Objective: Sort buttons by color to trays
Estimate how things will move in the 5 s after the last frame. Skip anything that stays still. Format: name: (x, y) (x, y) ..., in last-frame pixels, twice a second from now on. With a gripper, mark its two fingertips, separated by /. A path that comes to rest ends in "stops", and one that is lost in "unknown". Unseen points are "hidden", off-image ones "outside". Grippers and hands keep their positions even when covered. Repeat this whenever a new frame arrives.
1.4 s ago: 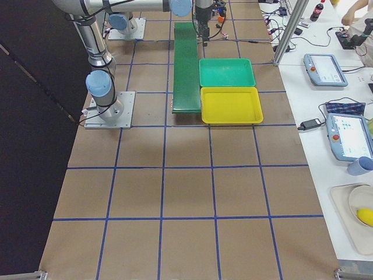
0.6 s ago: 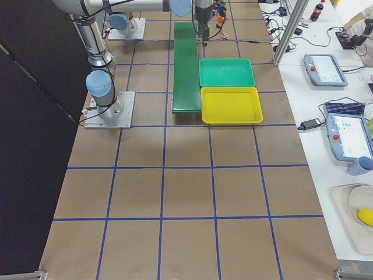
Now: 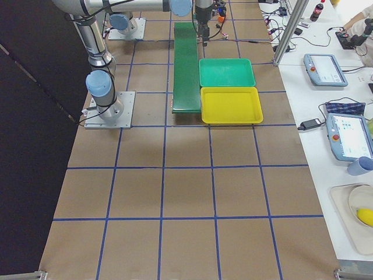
robot's left gripper: outside outside outside outside outside/(214, 6) (220, 9)/(217, 16) (221, 12)/(218, 18) (223, 12)/(220, 18) (223, 12)/(220, 19) stops

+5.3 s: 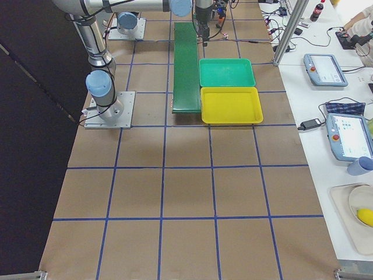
plain orange cylinder: (221, 19) (207, 17) (194, 15) (186, 17) (185, 21) (185, 24) (185, 25) (185, 27) (185, 28) stops
robot's left gripper: (222, 13)/(219, 18) (211, 0)/(210, 6) (189, 6)/(190, 12) (183, 14)/(184, 20) (184, 19)/(184, 25) (184, 20)/(184, 26) (185, 17)/(185, 24) (196, 2)/(197, 8) outside/(206, 1) outside/(215, 0) outside/(218, 5)

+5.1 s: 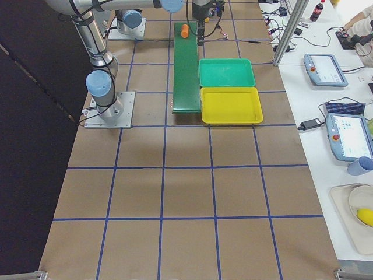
plain orange cylinder: (185, 32) (185, 33) (185, 34) (185, 36) (185, 37) (185, 39) (185, 40) (185, 43) (185, 45) (185, 46) (185, 48)
robot's left gripper: outside/(219, 6) (218, 1)/(219, 6) (218, 2)/(219, 8) (217, 4)/(218, 10) (216, 5)/(217, 11) (217, 1)/(217, 7) outside (192, 5)/(193, 11) (185, 17)/(186, 22) (185, 19)/(185, 25) (187, 13)/(187, 19)

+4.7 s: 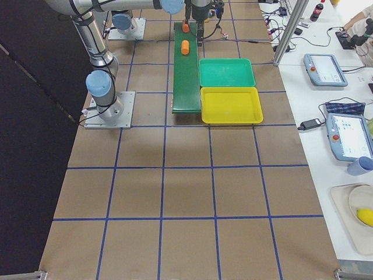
plain orange cylinder: (185, 47) (185, 49) (185, 51) (185, 53) (185, 55) (185, 57) (185, 59) (185, 61) (185, 63) (185, 65) (185, 67)
orange cylinder with white print: (186, 26) (186, 28) (186, 29) (186, 31) (186, 33) (186, 34) (186, 36) (186, 38) (186, 39) (186, 41) (186, 43)
robot's left gripper: (185, 18)/(185, 25) (191, 2)/(192, 9) outside outside (198, 2)/(198, 7) (195, 6)/(195, 10) (197, 4)/(197, 6) (200, 3)/(200, 5) (188, 17)/(188, 19) (179, 22)/(180, 25) (181, 19)/(182, 24)

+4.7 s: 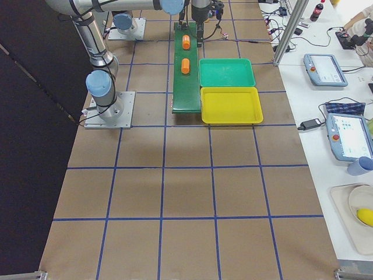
plain orange cylinder: (185, 66) (185, 68) (185, 70) (185, 73) (185, 75) (185, 77) (185, 80) (185, 82) (185, 84) (185, 86) (186, 89)
orange cylinder with white print: (186, 42) (186, 44) (186, 46) (186, 48) (186, 50) (186, 52) (186, 53) (186, 55) (186, 57) (186, 59) (186, 61)
green push button: (182, 26) (183, 28) (183, 30) (183, 31) (183, 33) (183, 35) (183, 37) (183, 38) (183, 40) (183, 42) (183, 43)
robot's left gripper: (179, 23)/(179, 25) (187, 11)/(188, 17) (200, 1)/(202, 7) (208, 2)/(211, 8) (213, 7)/(216, 12) (210, 10)/(214, 15) (212, 12)/(213, 14) (214, 6)/(214, 8) (202, 13)/(202, 15) (188, 19)/(187, 21) (187, 22)/(187, 24)
robot's right gripper: (199, 35)/(199, 47) (199, 35)/(199, 47) (199, 35)/(199, 47) (199, 35)/(199, 47) (198, 36)/(199, 47) (198, 35)/(198, 47) (197, 33)/(197, 44) (196, 33)/(197, 45) (189, 35)/(190, 47) (190, 39)/(191, 51) (200, 47)/(202, 59)

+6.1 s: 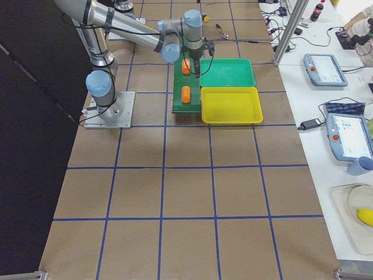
plain orange cylinder: (186, 94) (186, 97) (186, 100) (186, 102) (186, 105) (186, 114) (182, 120) (178, 122) (174, 124) stops
orange cylinder with white print: (186, 66) (186, 69) (186, 71) (186, 73) (186, 76) (186, 78) (186, 80) (186, 82) (186, 85) (186, 87) (186, 89)
yellow push button: (206, 18) (206, 18) (206, 18) (206, 18) (206, 18) (206, 18) (205, 17) (203, 14) (201, 11) hidden hidden
robot's left gripper: outside/(197, 4) outside/(195, 4) (201, 7)/(196, 11) (204, 11)/(197, 15) (206, 14)/(198, 17) (207, 16)/(199, 19) (207, 17)/(203, 19) (205, 12)/(203, 15) (193, 14)/(194, 17) (183, 22)/(185, 25) (184, 21)/(187, 25)
robot's right gripper: (197, 67)/(198, 78) (192, 57)/(193, 68) (193, 55)/(195, 66) (193, 57)/(194, 68) (190, 63)/(190, 74) (187, 67)/(187, 78) (186, 70)/(186, 81) stops

